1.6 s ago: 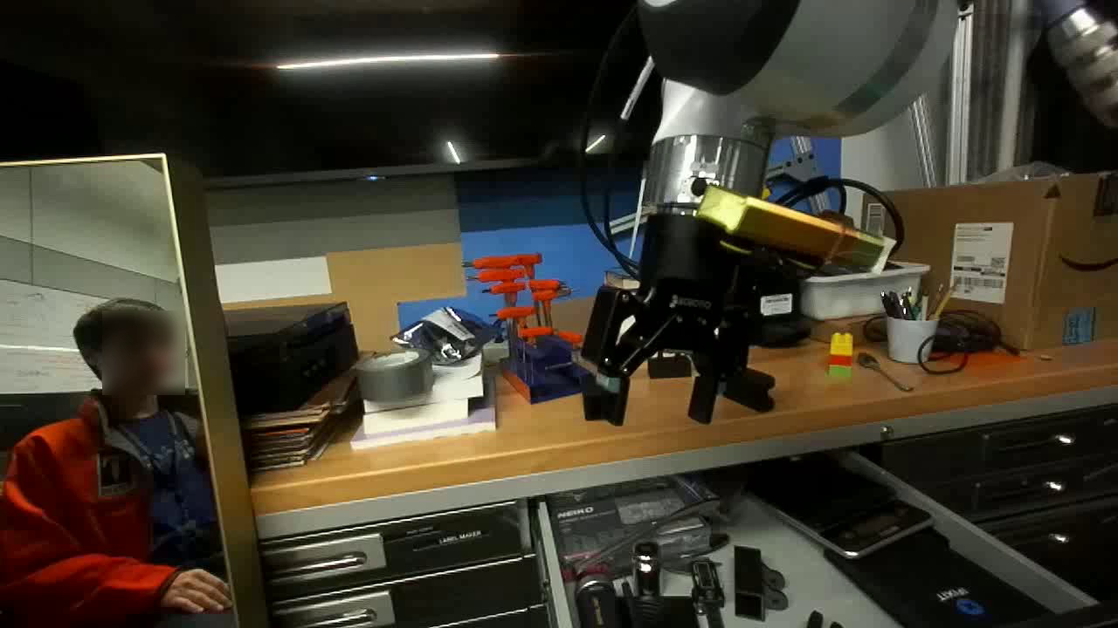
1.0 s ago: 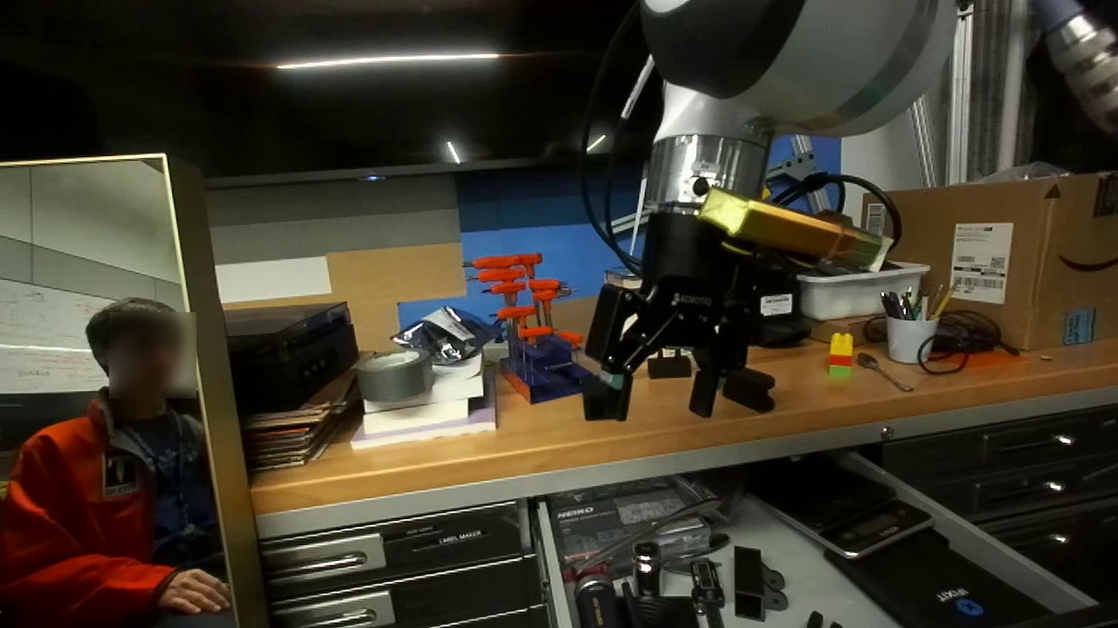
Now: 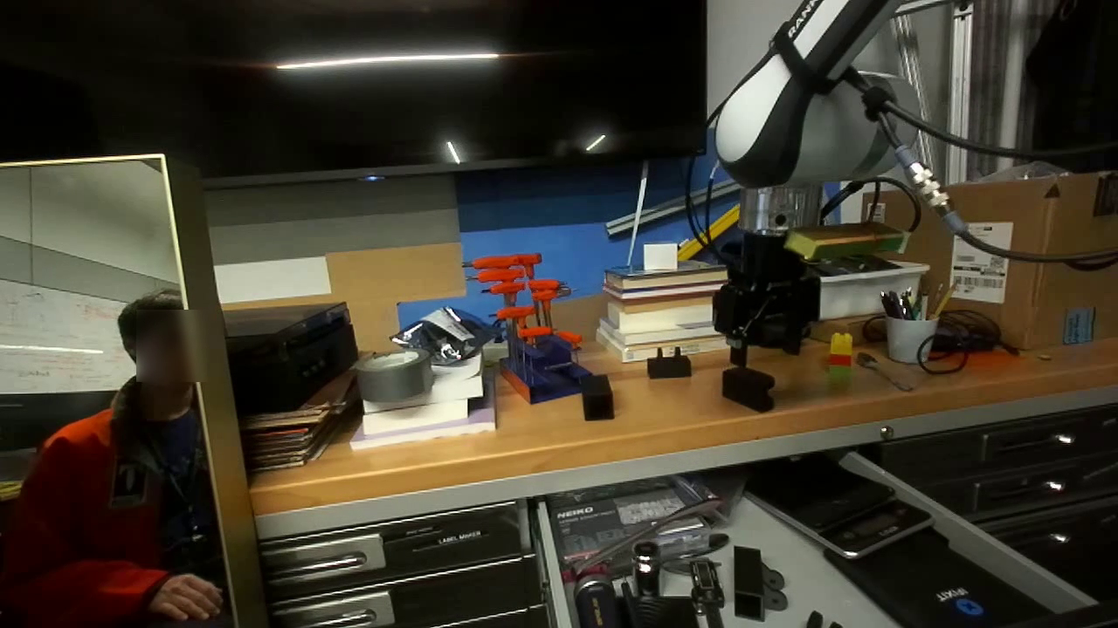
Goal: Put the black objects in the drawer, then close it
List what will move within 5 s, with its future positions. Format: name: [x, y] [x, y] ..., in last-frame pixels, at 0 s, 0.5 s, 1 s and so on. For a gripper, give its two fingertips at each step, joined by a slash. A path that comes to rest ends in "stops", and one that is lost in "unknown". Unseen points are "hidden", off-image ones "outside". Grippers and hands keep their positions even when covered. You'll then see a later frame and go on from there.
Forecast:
black plastic block with pegs: [748, 389] [743, 388] [740, 387] [737, 385] [735, 384] [734, 386] [737, 389] [763, 414] [785, 479] [796, 518] [790, 528]
gripper: [790, 353]/[742, 365] [770, 368]/[728, 378] [759, 372]/[719, 381] [759, 373]/[721, 383] [759, 384]/[722, 395] [748, 392]/[729, 398] [755, 398]/[731, 402] [778, 425]/[749, 427] [806, 487]/[773, 489] [822, 529]/[788, 531] [797, 546]/[765, 546]

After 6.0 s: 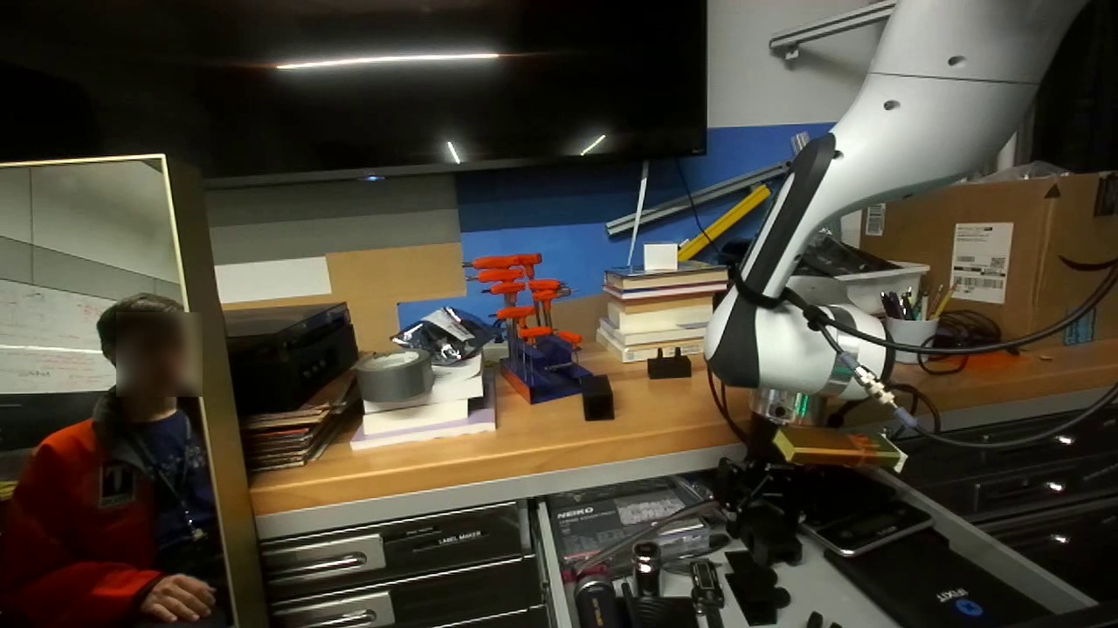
black plastic block with pegs: [669, 365] [669, 365] [669, 365] [669, 365] [669, 365] [669, 365] [669, 365] [669, 365] [671, 365] [674, 363] [701, 380]
gripper: [785, 535]/[736, 536] [752, 468]/[698, 467] [714, 390]/[660, 389] [707, 357]/[655, 361] [687, 352]/[640, 356] [686, 350]/[640, 354] [696, 346]/[651, 350] [697, 349]/[651, 354] [698, 354]/[656, 359] [686, 354]/[665, 356] [704, 363]/[681, 365]

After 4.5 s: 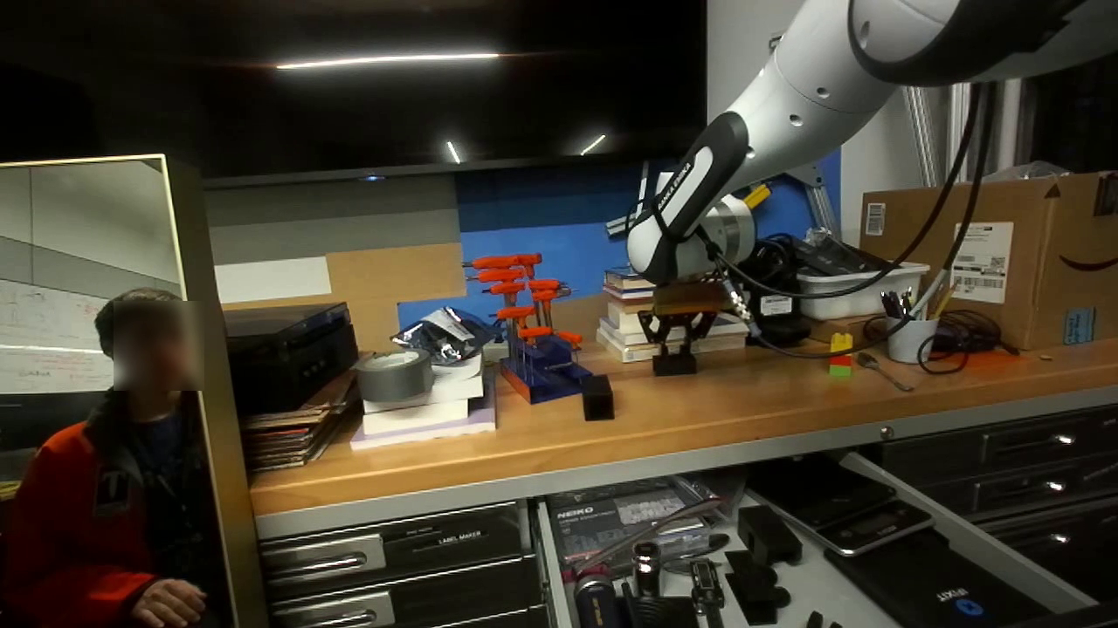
black plastic block with pegs: [674, 363] [703, 381] [732, 399] [761, 439] [780, 473] [801, 498] [837, 505] [840, 546] [851, 571] [843, 584] [835, 587]
gripper: [686, 354]/[665, 356] [706, 364]/[683, 366] [747, 385]/[720, 387] [786, 421]/[753, 421] [790, 475]/[755, 469] [820, 485]/[784, 476] [855, 493]/[818, 483] [860, 539]/[819, 525] [877, 564]/[834, 548] [866, 580]/[823, 562] [857, 581]/[817, 562]

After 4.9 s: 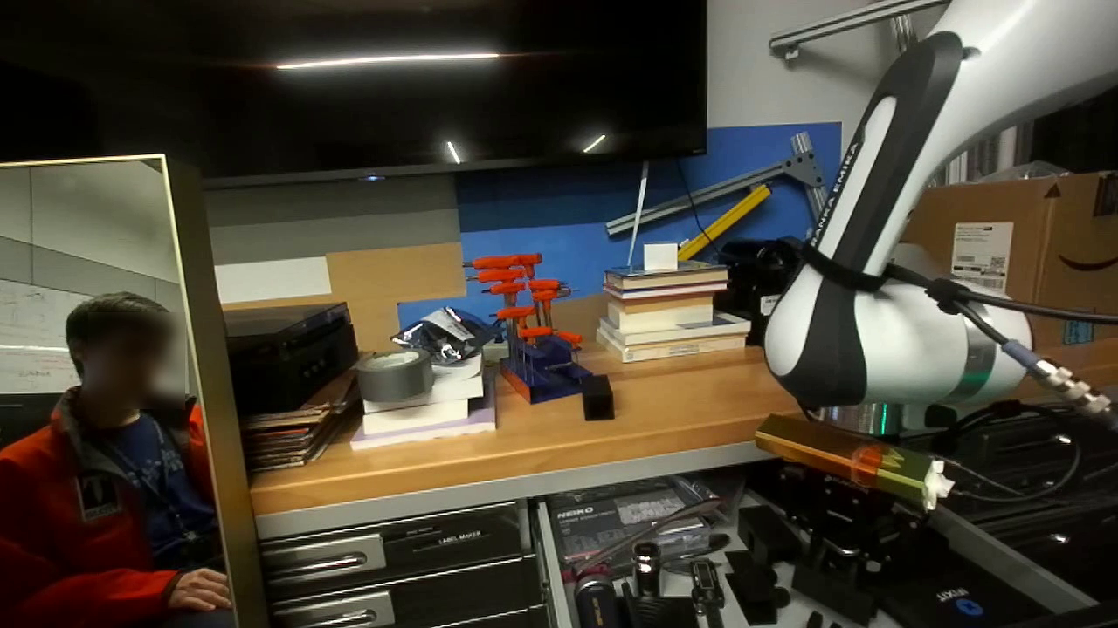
gripper: [858, 582]/[817, 563] [856, 576]/[815, 555] [858, 549]/[783, 517] [791, 459]/[721, 442] [724, 391]/[658, 380] [694, 390]/[634, 384] [653, 395]/[600, 393] [627, 391]/[575, 391] [613, 394]/[563, 395] [612, 404]/[563, 407] [609, 404]/[582, 407]

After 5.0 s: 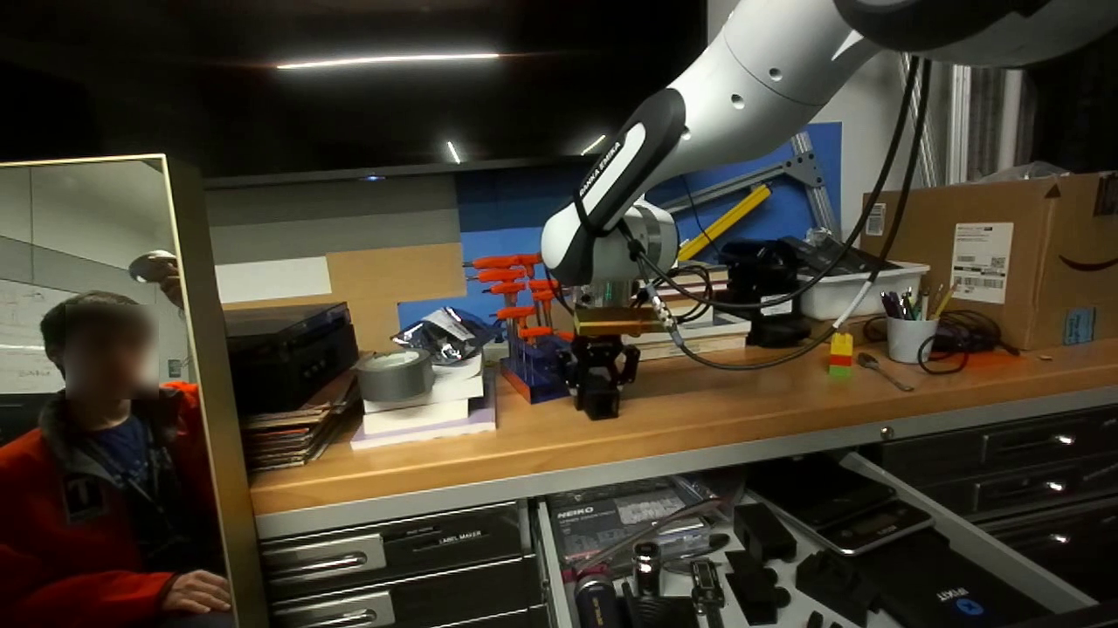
black rectangular block: [597, 396] [627, 398] [678, 410] [711, 451] [742, 494] [762, 544] [762, 583] [752, 610] [753, 623] stops
gripper: [609, 404]/[582, 407] [640, 403]/[612, 407] [696, 419]/[663, 424] [741, 450]/[703, 453] [755, 505]/[713, 503] [768, 553]/[726, 544] [761, 591]/[721, 585] [754, 620]/[719, 622] outside outside [725, 606]/[656, 605]

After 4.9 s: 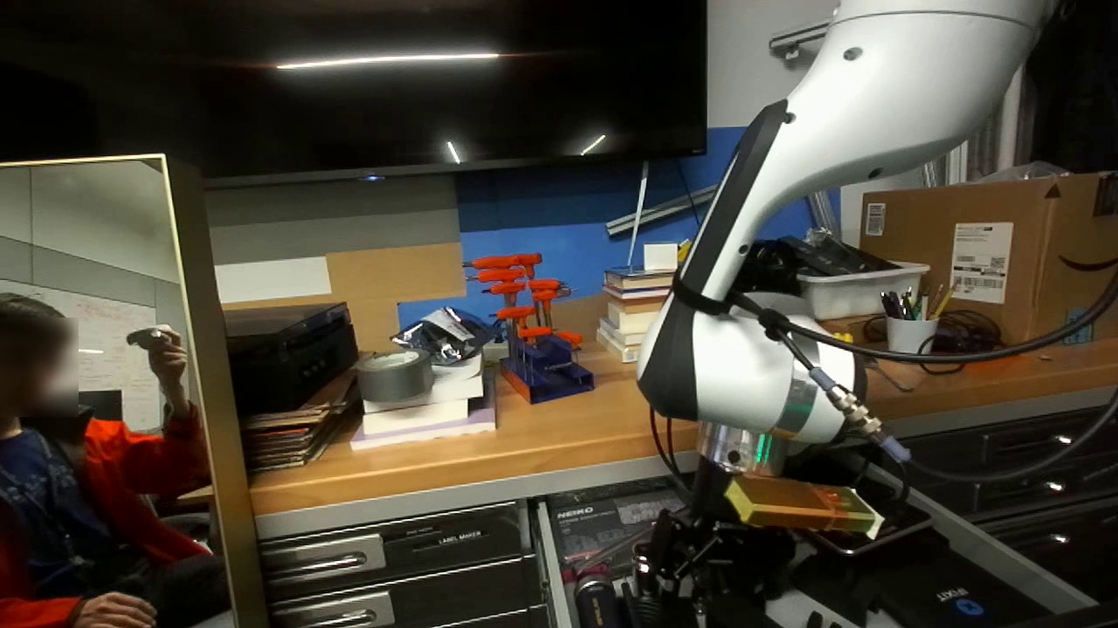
gripper: [737, 609]/[671, 611] [651, 587]/[575, 574] [649, 532]/[581, 513] [682, 505]/[621, 481] [747, 511]/[691, 482] [849, 536]/[798, 495] [926, 616]/[878, 557] outside/[871, 591] outside/[838, 601] outside/[839, 598] outside/[844, 592]

